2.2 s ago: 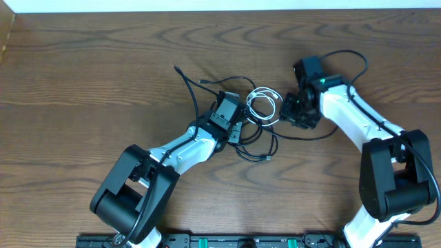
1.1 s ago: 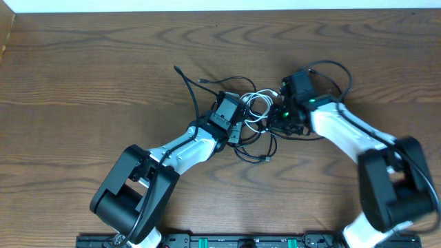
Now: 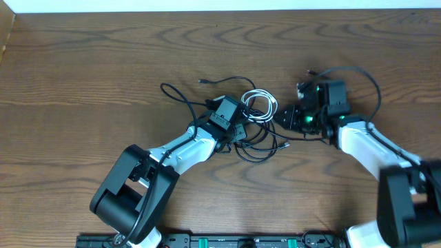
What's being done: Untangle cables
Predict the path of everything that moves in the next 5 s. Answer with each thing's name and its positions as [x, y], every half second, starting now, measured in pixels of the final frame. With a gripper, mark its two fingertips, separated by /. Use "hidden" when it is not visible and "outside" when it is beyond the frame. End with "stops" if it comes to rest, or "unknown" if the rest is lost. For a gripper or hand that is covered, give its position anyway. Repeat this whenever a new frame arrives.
white cable: [259, 105] [258, 105] [256, 105] [254, 105] [253, 104] [254, 106] [261, 110] [267, 116] [273, 123] [270, 122] [265, 118]
black cable bundle: [267, 127] [267, 127] [267, 127] [267, 128] [266, 128] [268, 129] [273, 132] [278, 136] [283, 141] [281, 139] [278, 137]
robot's left gripper: [235, 131]/[236, 131] [234, 135]/[235, 135] [234, 135]/[235, 135] [234, 135]/[235, 135] [233, 137]/[234, 136] [232, 139]/[233, 138] [234, 143]/[235, 142] [256, 148]/[257, 148] [257, 149]/[258, 149] [257, 149]/[258, 149] [249, 143]/[250, 143]
robot's right gripper: [274, 118]/[279, 119] [267, 117]/[269, 119] [266, 116]/[266, 116] [268, 101]/[268, 101] [279, 82]/[279, 82] [307, 74]/[307, 74] [343, 76]/[348, 78] [295, 115]/[300, 118] [289, 129]/[293, 132] [283, 136]/[283, 136] [277, 128]/[277, 128]

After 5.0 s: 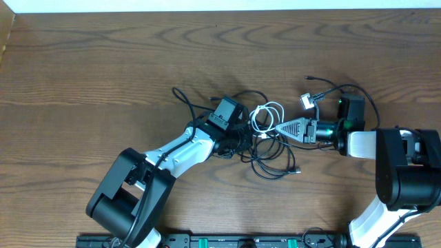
white cable: [265, 118] [261, 107] [255, 102] [249, 103] [249, 103] [245, 103] [240, 104] [238, 102] [238, 98] [238, 93] [251, 88]
black cable bundle: [278, 137] [269, 132] [265, 130] stops
robot's left gripper: [249, 143]/[250, 143] [228, 132]/[231, 131] [220, 135]/[225, 133] [215, 135]/[229, 129] [214, 135]/[231, 128] [214, 136]/[232, 127] [215, 136]/[232, 127] [214, 136]/[233, 127] [212, 137]/[237, 125] [211, 137]/[237, 125] [206, 119]/[236, 110]
robot's right gripper: [277, 128]/[277, 128] [280, 108]/[280, 108] [291, 71]/[291, 71] [303, 50]/[303, 51] [272, 91]/[280, 98] [256, 110]/[266, 114] [248, 114]/[248, 114] [245, 108]/[245, 108] [240, 99]/[240, 99] [239, 86]/[239, 86] [257, 63]/[257, 63]

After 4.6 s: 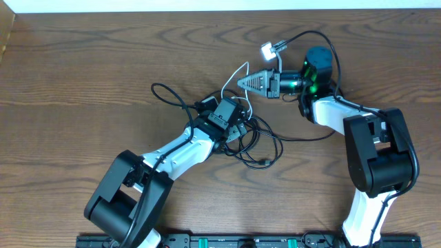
white cable: [238, 92] [254, 87] [267, 82] [276, 78] [272, 79] [270, 79] [269, 80] [269, 80] [270, 79] stops
black cable bundle: [263, 130] [263, 130] [267, 124] [271, 120] stops
robot's left gripper: [211, 137]/[237, 125] [202, 112]/[233, 103] [207, 96]/[238, 88] [244, 95]/[269, 96] [264, 106]/[285, 111] [265, 109]/[283, 114] [272, 107]/[285, 111] [278, 105]/[279, 105] [265, 100]/[284, 105] [276, 104]/[295, 111] [268, 103]/[287, 108]
robot's right gripper: [240, 82]/[240, 82] [266, 58]/[266, 58] [297, 43]/[297, 43] [285, 45]/[285, 45] [281, 48]/[281, 48] [281, 49]/[281, 49] [279, 51]/[279, 51] [276, 58]/[276, 58] [277, 57]/[277, 57] [281, 48]/[281, 48] [282, 49]/[282, 49]

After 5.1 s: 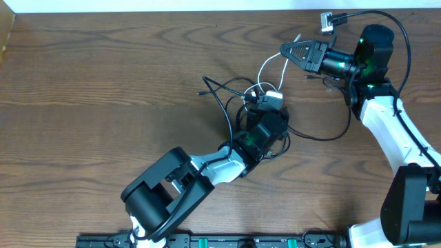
white cable: [269, 76] [269, 76] [265, 74] [254, 68] [241, 58] [240, 55] [258, 57] [306, 58] [337, 123] [334, 133] [329, 132]
black cable bundle: [269, 118] [269, 118] [269, 117] [264, 113] [257, 104] [255, 99] stops
robot's left gripper: [266, 103]/[285, 108] [267, 98]/[278, 101] [276, 97]/[277, 98] [265, 85]/[266, 85] [254, 79]/[255, 79] [251, 70]/[253, 70] [268, 71]/[269, 72] [315, 72]/[317, 72] [352, 115]/[366, 121] [329, 135]/[350, 150] [288, 137]/[313, 158]
robot's right gripper: [282, 49]/[282, 49] [281, 51]/[281, 51] [280, 55]/[280, 55] [279, 69]/[288, 75] [262, 95]/[277, 97] [257, 103]/[283, 101] [297, 92]/[328, 99] [372, 72]/[406, 89] [371, 79]/[406, 96] [363, 80]/[396, 97] [352, 89]/[382, 109]

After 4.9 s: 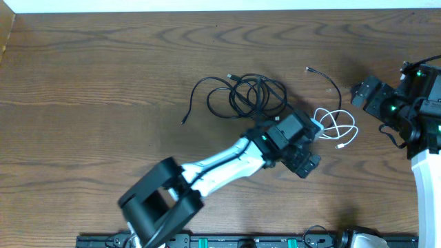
white cable: [329, 132] [329, 132] [329, 132] [329, 132] [329, 132] [329, 132] [328, 132] [327, 125] [348, 111] [391, 98] [420, 98]
robot's left gripper: [294, 144]/[317, 165] [242, 99]/[273, 115] [213, 100]/[245, 113] [210, 102]/[243, 115] [211, 101]/[244, 113] [211, 101]/[244, 113] [210, 102]/[243, 114] [209, 105]/[241, 117] stops
robot's right gripper: [354, 87]/[384, 106] [342, 108]/[371, 127] [335, 122]/[362, 144] [336, 110]/[361, 132] [329, 113]/[362, 123] [330, 121]/[363, 133] [320, 125]/[351, 136] [328, 126]/[336, 129] [355, 106]/[355, 106] [435, 105]/[435, 105] outside

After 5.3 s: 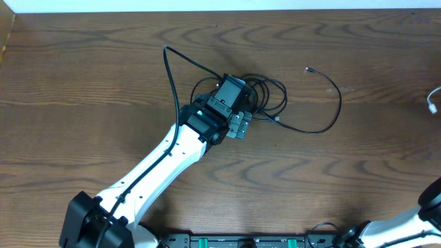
white cable: [437, 98] [430, 98] [428, 96] [428, 94] [425, 96] [415, 110] [422, 121] stops
robot's left gripper: [207, 106]/[240, 119] [207, 106]/[240, 119] [207, 106]/[240, 119] [207, 106]/[240, 119] [207, 106]/[240, 119] [207, 106]/[240, 119] [207, 106]/[240, 119] [207, 106]/[240, 119] [208, 106]/[240, 119] [171, 98]/[207, 97] [146, 107]/[182, 98]
robot's right gripper: outside outside [435, 92]/outside outside outside [435, 117]/[435, 117] outside [352, 71]/[373, 88] [283, 83]/[308, 89] [257, 88]/[276, 90] [252, 93]/[262, 94]

